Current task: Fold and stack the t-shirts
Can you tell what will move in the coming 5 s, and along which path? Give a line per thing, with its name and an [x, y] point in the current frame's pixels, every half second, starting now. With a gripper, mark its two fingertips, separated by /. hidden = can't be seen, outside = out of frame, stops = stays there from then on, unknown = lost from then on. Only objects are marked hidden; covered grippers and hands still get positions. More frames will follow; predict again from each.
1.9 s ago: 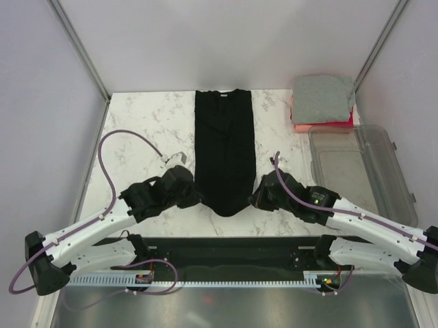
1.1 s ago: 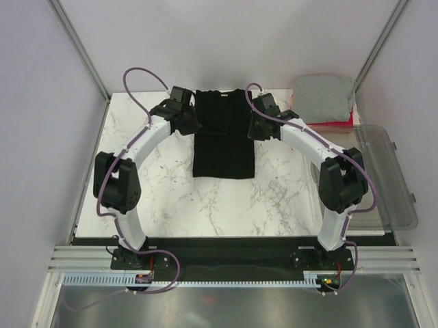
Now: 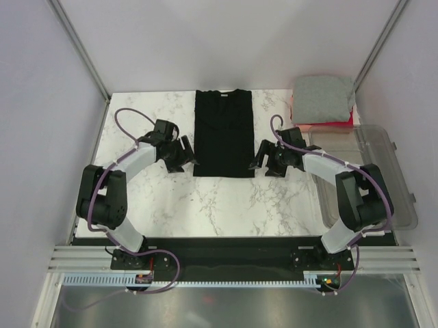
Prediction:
black t-shirt: [224, 134] [224, 134] [224, 134] [227, 148] [231, 173] [231, 172] [229, 166] [229, 159] stops
robot's left gripper: [184, 169]/[198, 162] [189, 174]/[202, 167] [198, 174]/[201, 173] [210, 182]/[210, 182] [210, 207]/[210, 207] [204, 198]/[204, 198] [196, 159]/[196, 159] [200, 136]/[201, 136] [185, 130]/[201, 122] [168, 172]/[184, 166] [156, 188]/[172, 184]
robot's right gripper: [250, 167]/[265, 174] [248, 169]/[257, 174] [251, 174]/[253, 174] [255, 181]/[255, 181] [268, 204]/[268, 204] [272, 193]/[272, 193] [264, 153]/[264, 153] [259, 134]/[261, 134] [257, 123]/[275, 128] [263, 164]/[280, 168] [252, 146]/[269, 150]

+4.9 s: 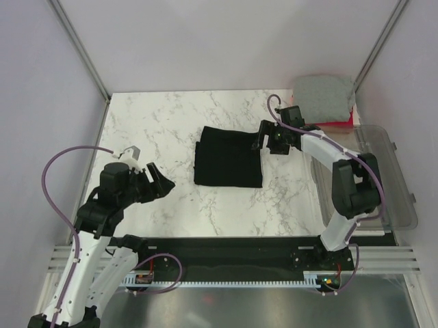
black t-shirt: [228, 158] [228, 158] [225, 160] [244, 149] [270, 122] [290, 95] [301, 90] [312, 91] [319, 90] [321, 94] [323, 96]
robot's left gripper: [158, 188]/[174, 183] [155, 190]/[171, 185] [154, 190]/[170, 185] [152, 186]/[168, 181] [148, 185]/[163, 180] stops
robot's right gripper: [253, 148]/[270, 152] [248, 141]/[259, 143] [245, 149]/[245, 149] [260, 127]/[260, 127] [280, 99]/[280, 99] [298, 72]/[298, 72] [314, 63]/[314, 63] [329, 63]/[329, 63] [335, 64]/[335, 64] [342, 70]/[342, 70] [346, 73]/[366, 83]

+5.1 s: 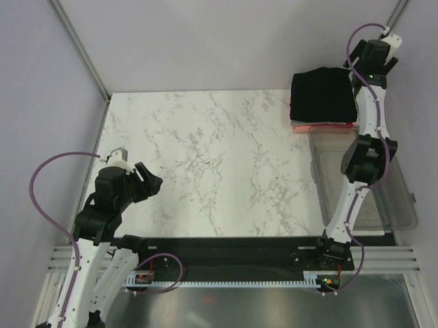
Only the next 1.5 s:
robot's right gripper: [356, 60]/[376, 72] [343, 71]/[363, 84] [273, 160]/[290, 167] [273, 163]/[291, 169]

